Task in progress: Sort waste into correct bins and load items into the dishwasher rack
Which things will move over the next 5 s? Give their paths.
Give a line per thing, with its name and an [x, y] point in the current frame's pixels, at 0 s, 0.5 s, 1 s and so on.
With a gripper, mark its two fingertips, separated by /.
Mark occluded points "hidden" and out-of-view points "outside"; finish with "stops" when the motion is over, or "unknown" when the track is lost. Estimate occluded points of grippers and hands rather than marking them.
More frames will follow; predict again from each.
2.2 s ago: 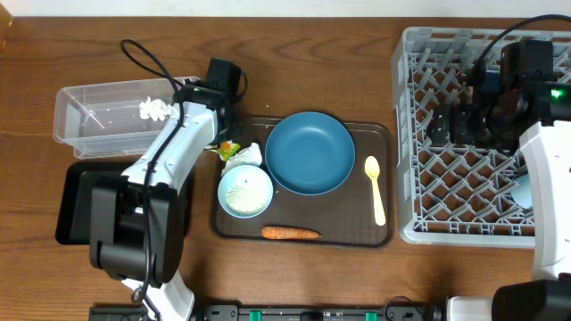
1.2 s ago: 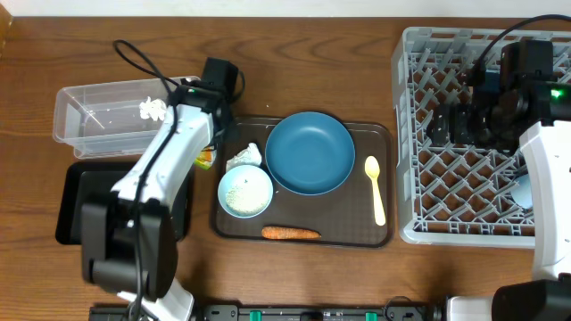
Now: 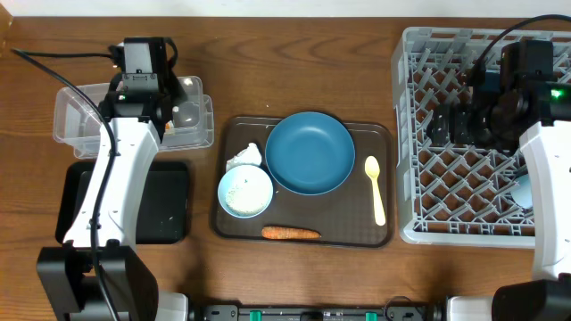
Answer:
dark blue plate: [310, 152] [310, 152] [310, 152] [310, 152] [311, 151] [386, 95] [455, 45] hidden hidden hidden hidden
robot's left gripper: [148, 93]/[167, 85] [228, 139]/[251, 137] [195, 172]/[220, 168] stops
robot's right gripper: [428, 131]/[474, 136] [425, 130]/[470, 135] [362, 125]/[401, 119] [337, 146]/[363, 143] [350, 149]/[350, 149] [408, 93]/[408, 93] [569, 53]/[569, 53] outside outside outside [542, 121]/outside

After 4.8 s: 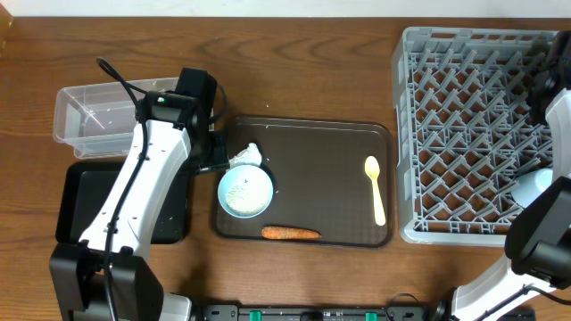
dark blue plate: hidden [547, 94] [510, 105] stops
yellow plastic spoon: [376, 189] [376, 189] [376, 189] [376, 189] [376, 189] [376, 189] [376, 189] [371, 191] [367, 192] [364, 193] [382, 178]
robot's right gripper: [564, 120]/outside [520, 105]/[565, 120] [491, 102]/[535, 117] [404, 111]/[448, 112] [357, 145]/[397, 139] [347, 177]/[384, 173] [343, 190]/[380, 188] [347, 190]/[371, 189] [356, 190]/[365, 190] [361, 191]/[362, 191] [356, 192]/[356, 192]

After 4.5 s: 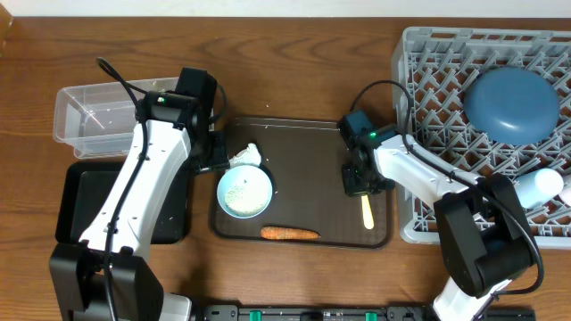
yellow plastic spoon: [364, 193] [382, 178] [400, 163] [426, 156] [421, 171] [418, 177] stops
small light blue bowl: [245, 191] [245, 191] [245, 191] [245, 191] [245, 191] [245, 191] [245, 191] [246, 191] [248, 190] [237, 182] [205, 171]
white rice: [245, 195] [245, 195] [245, 195] [245, 195] [245, 195] [245, 195] [245, 195] [246, 195] [249, 195] [238, 187] [206, 177]
robot's left gripper: [194, 168]/[219, 164] [194, 168]/[219, 164] [194, 168]/[219, 164] [194, 168]/[219, 164] [194, 168]/[219, 164] [195, 168]/[221, 164] [233, 165]/[259, 164] [261, 182]/[285, 184] [273, 191]/[280, 192] [268, 197]/[269, 197] [229, 160]/[230, 160]
robot's right gripper: [361, 191]/[362, 191] [356, 192]/[356, 192] [382, 161]/[382, 161] [432, 148]/[432, 148] [418, 155]/[431, 156] [408, 145]/[436, 145] [396, 160]/[424, 157] stops

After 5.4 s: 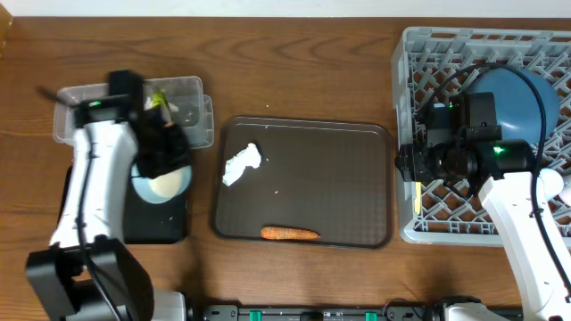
small light blue bowl: [161, 176] [135, 177] [138, 170] [141, 169] [133, 176] [124, 175] [125, 176] [118, 175] [140, 168] [220, 161] [290, 158]
white rice: [165, 181] [131, 187] [139, 202] [144, 202] [145, 202] [143, 209] [143, 209] [143, 209] [143, 209] [142, 204] [142, 201]
robot's left gripper: [184, 162]/[185, 161] [142, 160]/[142, 159] [141, 158]/[141, 158] [146, 161]/[147, 161] [137, 167]/[137, 167] [126, 167]/[126, 166] [126, 168]/[126, 167] [119, 167]/[119, 167] [145, 158]/[145, 158] [236, 150]/[236, 150] [312, 168]/[313, 168]

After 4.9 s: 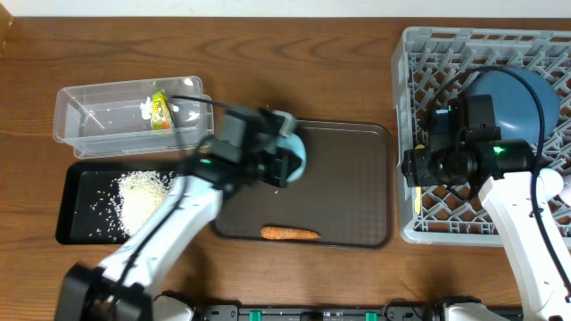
small light blue bowl: [285, 156] [310, 168] [312, 168] [314, 168] [319, 168] hidden hidden hidden hidden hidden hidden
robot's left gripper: [302, 162]/[303, 163] [326, 175]/[331, 178] [279, 167]/[296, 170] [203, 190]/[226, 185] stops
robot's right gripper: [403, 168]/[433, 166] [403, 168]/[433, 166] [383, 158]/[417, 154] [340, 152]/[362, 148] [339, 171]/[339, 171] [394, 106]/[394, 106] [507, 95]/[507, 95] [528, 126]/[528, 126] [527, 144]/[527, 144] [512, 148]/[513, 148] [515, 151]/[517, 151]

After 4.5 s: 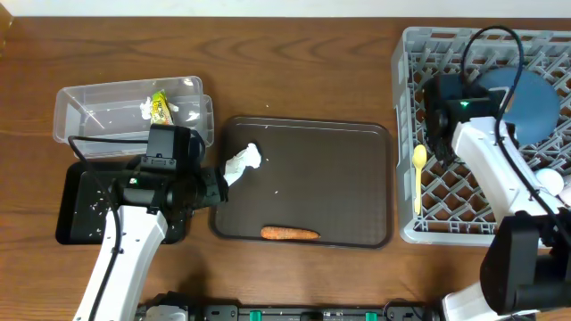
small light blue bowl: hidden hidden hidden [496, 145] [478, 147] [461, 151] hidden hidden hidden hidden hidden
robot's right gripper: [512, 148]/[513, 148] [515, 151]/[517, 151] [520, 148]/[521, 148] [517, 150]/[517, 150] [492, 154]/[495, 154] [444, 173]/[472, 170] [434, 142]/[470, 144] [378, 149]/[393, 147] [385, 180]/[400, 178] [396, 184]/[412, 183] [377, 177]/[392, 177]

